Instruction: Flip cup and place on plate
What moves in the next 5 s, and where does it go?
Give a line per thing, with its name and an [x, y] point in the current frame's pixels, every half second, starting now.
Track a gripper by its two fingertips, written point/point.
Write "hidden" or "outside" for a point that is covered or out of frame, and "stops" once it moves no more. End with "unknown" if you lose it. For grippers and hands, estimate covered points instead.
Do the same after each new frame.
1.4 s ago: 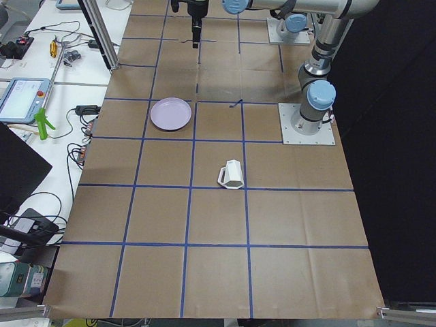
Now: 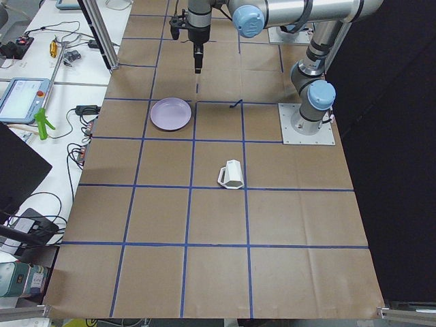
white faceted cup: [232, 175] [232, 175] [232, 175] [232, 175] [232, 175] [232, 175] [231, 175] [231, 176] [219, 152] [207, 128] [196, 115]
black robot gripper: [198, 73]/[198, 68] [205, 108]/[206, 103] [213, 141]/[213, 135] [219, 168]/[220, 163] [222, 176]/[222, 170] [225, 184]/[224, 178] [226, 185]/[224, 180] [226, 184]/[225, 181] [215, 158]/[213, 155] [203, 132]/[202, 129] [194, 116]/[191, 114]

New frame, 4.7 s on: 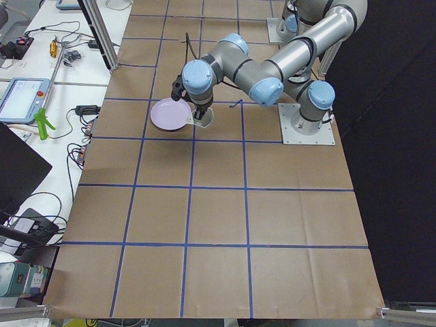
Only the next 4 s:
white faceted cup: [201, 117] [191, 114] [182, 111] [172, 109] stops
black robot gripper: [198, 119]/[196, 117] [189, 114]/[187, 112] [181, 108]/[178, 106] [172, 102]/[169, 100] [171, 102]/[166, 98] [170, 97]/[165, 94] [169, 92]/[163, 88] [180, 77]/[175, 72] [196, 57]/[193, 52]

